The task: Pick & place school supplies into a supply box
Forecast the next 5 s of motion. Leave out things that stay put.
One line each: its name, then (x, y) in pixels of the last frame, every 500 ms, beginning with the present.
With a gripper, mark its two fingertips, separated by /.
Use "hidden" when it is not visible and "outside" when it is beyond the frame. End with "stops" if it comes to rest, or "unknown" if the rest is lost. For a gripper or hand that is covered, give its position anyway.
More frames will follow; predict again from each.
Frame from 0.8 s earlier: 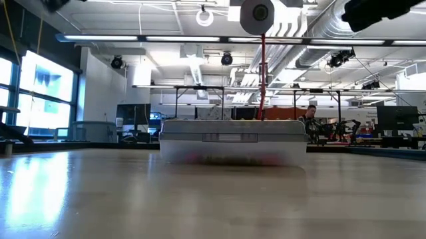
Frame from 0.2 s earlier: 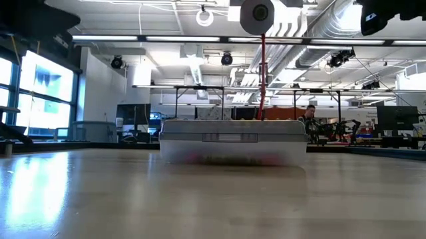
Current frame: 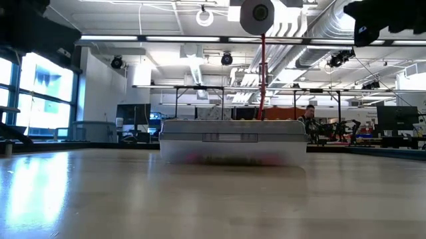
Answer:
robot's left gripper: (78, 29)/(76, 28) (72, 38)/(70, 38) stops
robot's right gripper: (345, 5)/(345, 5) (343, 21)/(343, 21) (341, 39)/(341, 39) stops

